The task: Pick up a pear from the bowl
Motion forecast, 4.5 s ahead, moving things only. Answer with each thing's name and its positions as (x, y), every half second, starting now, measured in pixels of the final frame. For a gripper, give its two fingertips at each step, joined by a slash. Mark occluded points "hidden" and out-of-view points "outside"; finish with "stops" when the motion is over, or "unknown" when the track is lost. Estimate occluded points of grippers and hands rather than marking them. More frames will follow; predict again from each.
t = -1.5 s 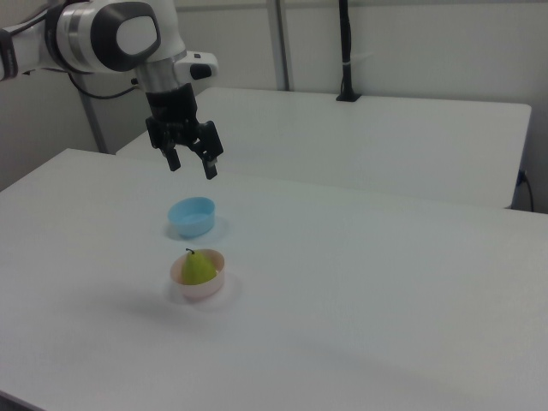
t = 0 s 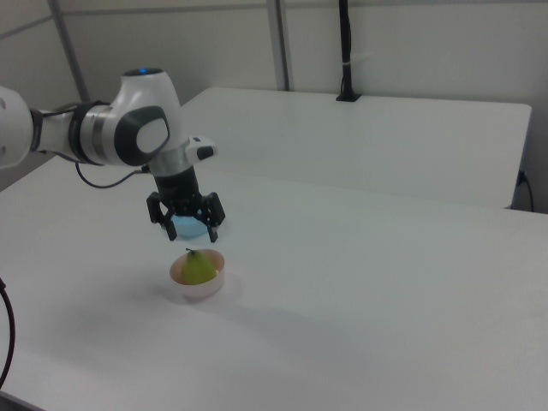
green pear: (199, 271) (199, 271) (197, 267) (196, 263) (220, 254) (242, 251) (257, 267) (272, 282) (276, 286) (276, 286)
gripper: (214, 239)/(176, 238) (214, 262)/(179, 261) (209, 268)/(182, 268) (209, 258)/(181, 259) (210, 225)/(181, 225) (265, 256)/(235, 253) (288, 277)/(259, 275) (295, 276)/(258, 273) (262, 221)/(226, 217) (203, 191)/(170, 183)

